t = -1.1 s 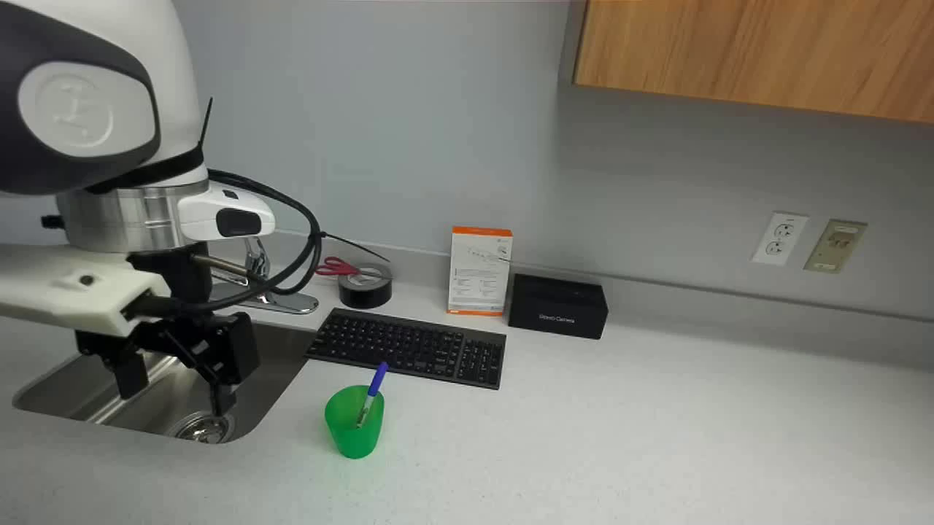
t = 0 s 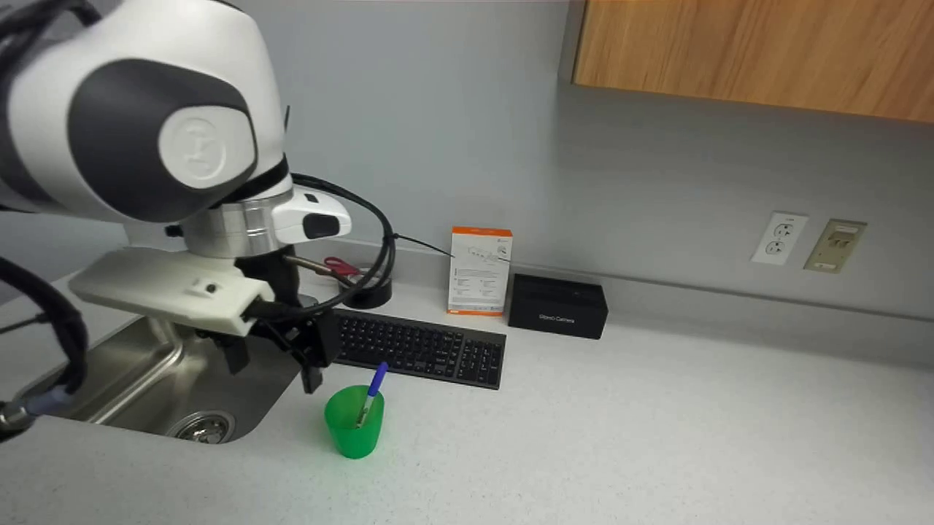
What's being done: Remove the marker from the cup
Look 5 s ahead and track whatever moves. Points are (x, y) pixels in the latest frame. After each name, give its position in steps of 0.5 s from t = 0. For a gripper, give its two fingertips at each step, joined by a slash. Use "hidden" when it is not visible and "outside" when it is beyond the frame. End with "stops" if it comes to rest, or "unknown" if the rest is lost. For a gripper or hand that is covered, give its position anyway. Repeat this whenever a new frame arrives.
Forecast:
marker with blue cap: (371, 397) (371, 397) (371, 397) (371, 397) (371, 397) (371, 397) (366, 401) (349, 383) (348, 370) (355, 360) (448, 378)
gripper: (314, 384)/(245, 367) (372, 394)/(314, 373) (375, 389)/(318, 368) (390, 381)/(343, 359) (401, 385)/(359, 363) (396, 386)/(379, 376) (386, 384)/(380, 380) (375, 354)/(369, 350) (374, 318)/(367, 315) (382, 320)/(376, 316) (482, 347)/(476, 342)

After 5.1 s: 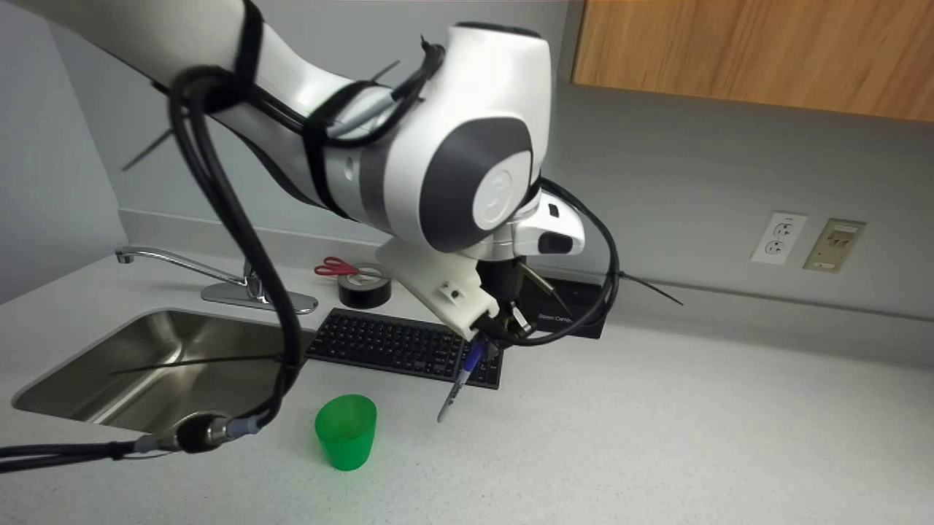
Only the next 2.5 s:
marker with blue cap: (460, 381) (474, 396) (466, 427) (463, 436) (474, 432) (474, 432)
gripper: (490, 355)/(484, 350) (504, 370)/(498, 365) (495, 403)/(490, 398) (500, 418)/(495, 413) (521, 414)/(507, 399) (540, 407)/(509, 373)

